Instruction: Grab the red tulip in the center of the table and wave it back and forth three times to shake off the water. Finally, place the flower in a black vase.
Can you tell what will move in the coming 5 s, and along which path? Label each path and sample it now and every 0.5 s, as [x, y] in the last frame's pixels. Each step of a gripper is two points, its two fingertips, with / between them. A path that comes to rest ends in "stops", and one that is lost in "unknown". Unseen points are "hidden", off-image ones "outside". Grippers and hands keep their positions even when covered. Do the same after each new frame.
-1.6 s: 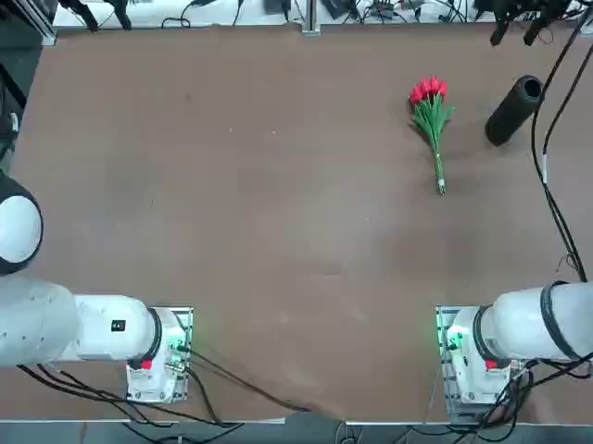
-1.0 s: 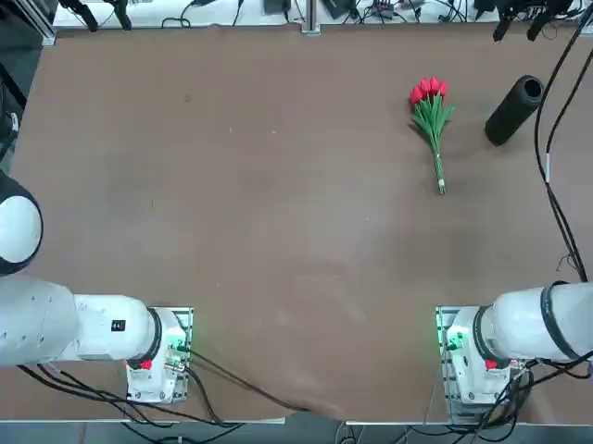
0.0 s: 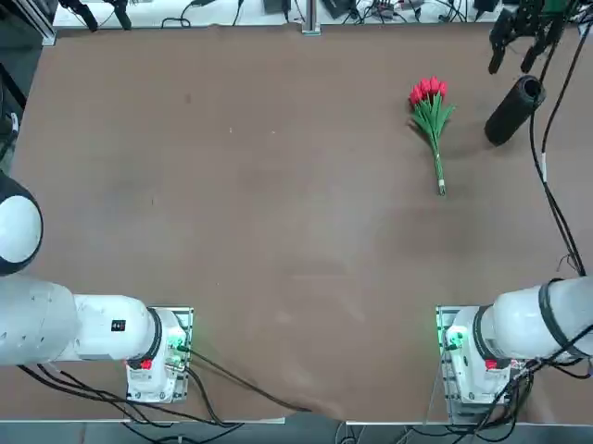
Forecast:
red tulip bouquet: [433, 124] [433, 124] [433, 124] [433, 124] [433, 124] [434, 120] [435, 114] [445, 94] [482, 28] [566, 19] [551, 20]
right gripper: [492, 72]/[524, 71] [467, 111]/[494, 110] [442, 142]/[465, 143] [429, 145]/[449, 147] [425, 142]/[445, 144] [427, 138]/[444, 139] [430, 135]/[442, 135] [440, 117]/[448, 117] [470, 56]/[478, 58] outside outside

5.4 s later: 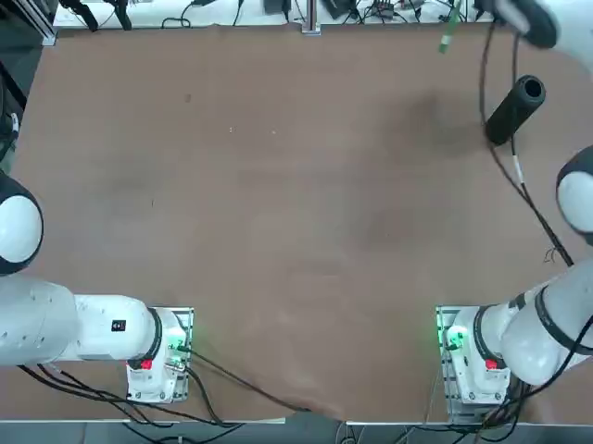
red tulip bouquet: [454, 13] [471, 14] [535, 7] [587, 17] [534, 9] [542, 12] [550, 14] [558, 17] [513, 18] [467, 20] [468, 22]

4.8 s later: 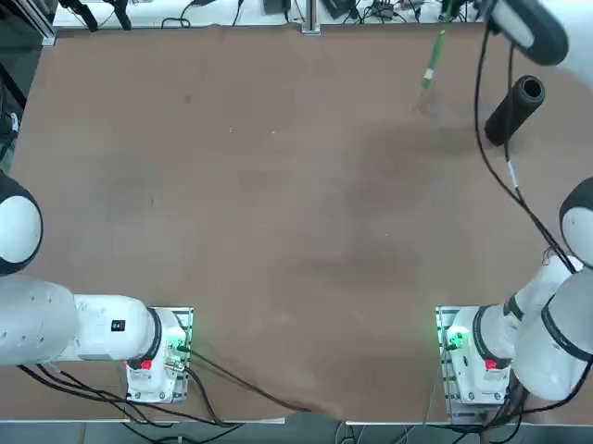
red tulip bouquet: [445, 20] [491, 23] [537, 25] [584, 28] [578, 34] [572, 41] [565, 55] [558, 76] [552, 84] [549, 80] [545, 76]
right gripper: outside outside outside outside outside [559, 52]/[566, 55] [554, 60]/[562, 63] [546, 75]/[554, 79] [534, 77]/[547, 81] [520, 65]/[541, 70] [506, 52]/[536, 58]

